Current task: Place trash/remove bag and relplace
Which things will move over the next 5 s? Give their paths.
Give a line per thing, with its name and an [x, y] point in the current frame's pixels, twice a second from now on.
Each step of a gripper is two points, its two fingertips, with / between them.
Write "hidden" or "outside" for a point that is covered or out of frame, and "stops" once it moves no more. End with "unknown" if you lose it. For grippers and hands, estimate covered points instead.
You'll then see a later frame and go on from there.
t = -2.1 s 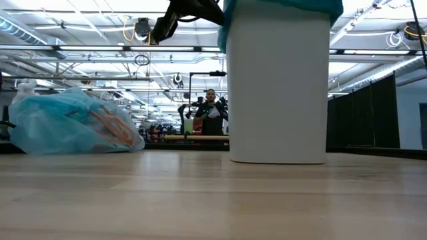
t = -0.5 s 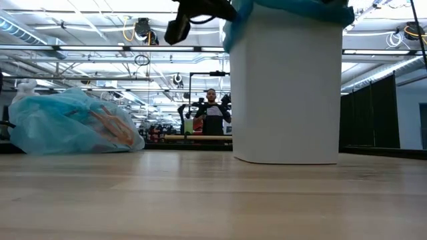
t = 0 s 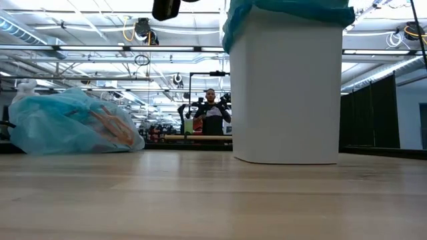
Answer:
white trash bin: [286, 75] [286, 75] [286, 75] [286, 75] [282, 75] [275, 77] [269, 77] [264, 77] [253, 77] stops
empty teal bin liner: [287, 11] [287, 11] [287, 11] [287, 11] [283, 12] [275, 14] [268, 15] [262, 16] [252, 16] stops
robot's left gripper: outside outside outside outside outside outside [226, 9]/[226, 9] [208, 33]/[208, 33] [199, 41]/[199, 41] [187, 26]/[187, 26] [182, 11]/[182, 11]
robot's right gripper: outside outside [280, 21]/[281, 23] [274, 56]/[274, 56] [276, 58]/[276, 58] [279, 58]/[279, 58] [289, 47]/[289, 47] [305, 56]/[305, 56] [302, 48]/[302, 48] [298, 57]/[298, 57] [310, 30]/[310, 31]

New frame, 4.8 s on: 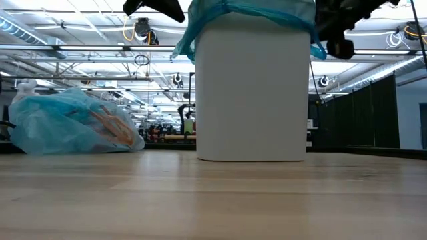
robot's left gripper: [184, 21]/[184, 21] [181, 12]/[181, 12] [181, 12]/[181, 12] [180, 1]/[180, 1] outside outside outside outside outside outside outside
robot's right gripper: [303, 44]/[303, 45] [313, 29]/[313, 29] [306, 40]/[306, 40] [315, 12]/[315, 12] outside outside [227, 14]/[227, 14] [227, 15]/[227, 15] [226, 14]/[226, 14] [224, 47]/[224, 47] [225, 86]/[225, 86]

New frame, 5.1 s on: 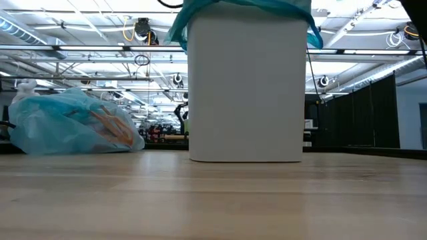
empty teal bin liner: [245, 9] [243, 11] [242, 17] [241, 18] [241, 20] [245, 21] [245, 21] [246, 22] [246, 22] [247, 24] [250, 27]
robot's left gripper: outside outside [147, 18]/[147, 18] [162, 17]/[162, 17] [183, 29]/[183, 29] [193, 51]/[193, 51] [182, 34]/[182, 34] [175, 15]/[175, 15] [176, 4]/[176, 4] [197, 9]/[197, 9] [214, 28]/[214, 28]
robot's right gripper: [225, 93]/[225, 93] [223, 90]/[223, 90] [223, 91]/[223, 91] [216, 87]/[216, 87] [214, 85]/[214, 85] [215, 85]/[215, 85] [217, 74]/[217, 74] [232, 23]/[232, 23] [277, 21]/[277, 21] [287, 48]/[287, 48] [294, 55]/[294, 55]

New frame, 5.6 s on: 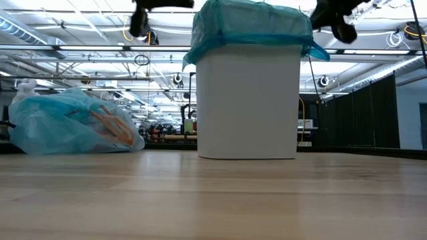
white trash bin: [248, 81] [248, 81] [245, 81] [232, 79] stops
empty teal bin liner: [252, 29] [252, 29] [249, 29] [237, 25] [237, 24] [236, 23] [232, 21] [233, 22] stops
robot's left gripper: [196, 6]/[196, 6] outside outside outside outside outside outside outside outside outside outside
robot's right gripper: [301, 35]/[301, 35] [262, 25]/[262, 25] [240, 60]/[240, 60] [229, 37]/[229, 37] [216, 34]/[216, 34] [219, 92]/[219, 92] [216, 105]/[216, 105] [218, 72]/[218, 72] [223, 20]/[223, 20] outside outside

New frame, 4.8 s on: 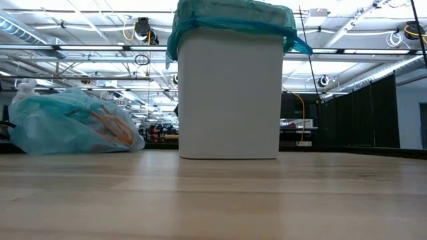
robot's left gripper: outside outside outside outside [95, 6]/[95, 6] [101, 38]/[101, 38] [105, 53]/[105, 53] stops
robot's right gripper: outside outside outside outside outside [325, 26]/[325, 26] [325, 30]/[325, 30] [326, 54]/[326, 54] [341, 21]/[341, 21] [355, 19]/[355, 19] [354, 52]/[354, 52]

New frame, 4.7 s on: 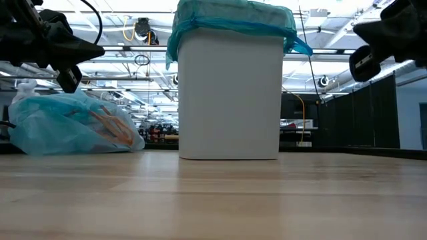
robot's right gripper: [354, 27]/[354, 27] [354, 54]/[354, 54] stops

